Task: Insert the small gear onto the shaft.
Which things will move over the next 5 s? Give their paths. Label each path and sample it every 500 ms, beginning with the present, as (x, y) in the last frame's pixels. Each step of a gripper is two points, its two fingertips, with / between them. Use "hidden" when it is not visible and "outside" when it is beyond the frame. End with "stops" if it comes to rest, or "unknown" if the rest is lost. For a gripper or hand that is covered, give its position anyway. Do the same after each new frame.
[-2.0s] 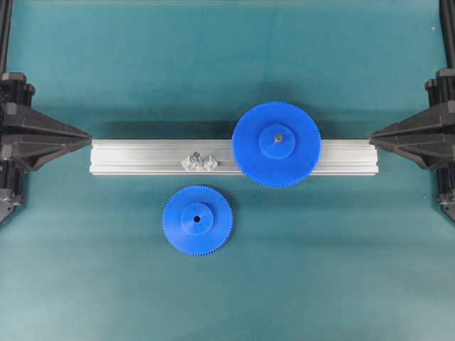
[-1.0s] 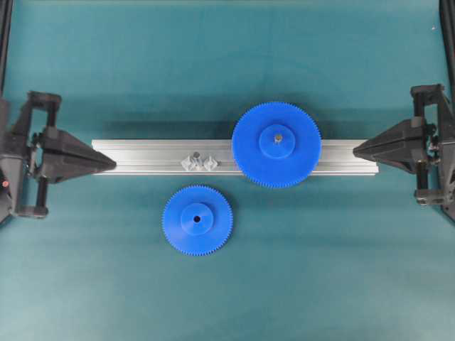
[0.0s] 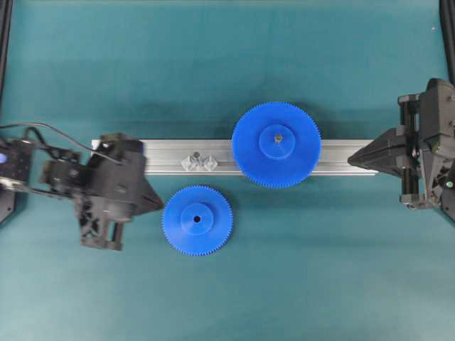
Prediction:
robot's left gripper: (160, 204)/(160, 206) (187, 211)/(187, 213) (199, 216)/(199, 218) (203, 219)/(203, 221) (202, 219)/(202, 221) (204, 209)/(202, 231) (206, 196)/(203, 242) (206, 194)/(204, 240) (207, 196)/(205, 241) (202, 196)/(200, 240) (202, 199)/(200, 238)

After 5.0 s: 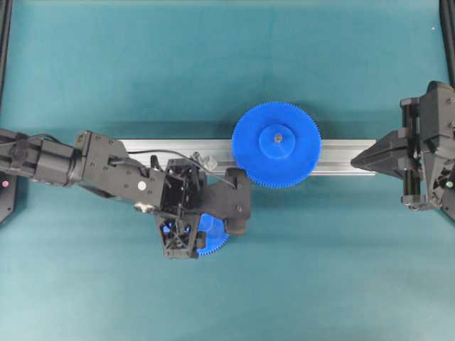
small blue gear: (198, 220) (198, 214) (199, 207) (199, 201) (197, 187) (195, 172) (193, 157) (198, 156) stops
robot's left gripper: (202, 199)/(200, 238) (203, 202)/(201, 236) (208, 198)/(206, 233) (210, 178)/(209, 215) (205, 132)/(206, 172) (207, 125)/(207, 164) (204, 136)/(204, 173) (208, 136)/(208, 172) (205, 136)/(205, 171) (201, 135)/(202, 169) (198, 135)/(199, 170)

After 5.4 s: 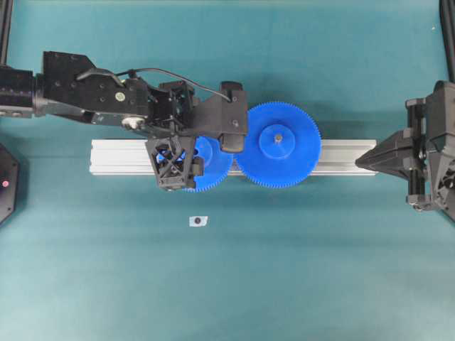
robot's left gripper: (198, 135)/(199, 170) (199, 141)/(199, 176) (197, 134)/(196, 169) (196, 136)/(194, 171) (197, 135)/(196, 170) (198, 135)/(196, 170) (205, 127)/(203, 167) (205, 127)/(203, 167) (205, 127)/(203, 167) (205, 122)/(203, 164) (203, 117)/(201, 159)

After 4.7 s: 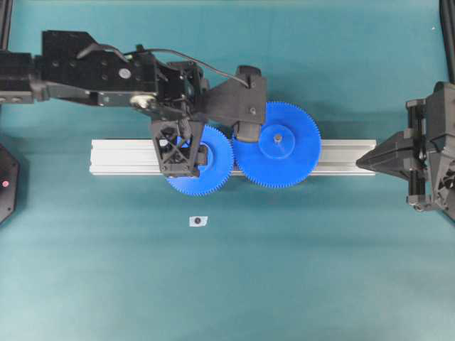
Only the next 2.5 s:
robot's left gripper: (207, 119)/(205, 161) (202, 114)/(200, 157) (199, 108)/(198, 153) stops

